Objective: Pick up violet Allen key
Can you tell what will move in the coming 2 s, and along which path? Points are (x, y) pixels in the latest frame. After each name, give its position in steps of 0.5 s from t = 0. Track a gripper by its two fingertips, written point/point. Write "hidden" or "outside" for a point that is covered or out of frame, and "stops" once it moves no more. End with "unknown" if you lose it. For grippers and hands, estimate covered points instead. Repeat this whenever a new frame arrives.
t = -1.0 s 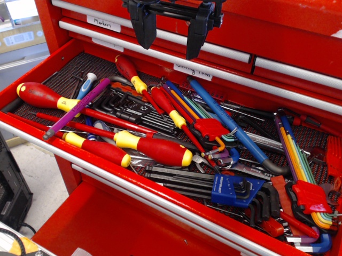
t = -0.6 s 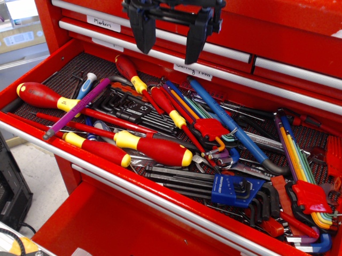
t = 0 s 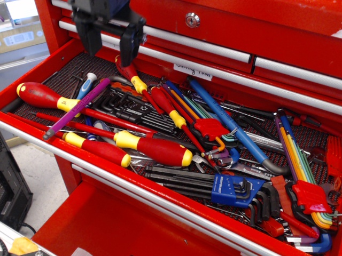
black robot gripper: (92, 56)/(125, 67) (80, 77)/(108, 88) (74, 96)/(98, 107) (79, 103)/(96, 111) (81, 102)/(92, 107)

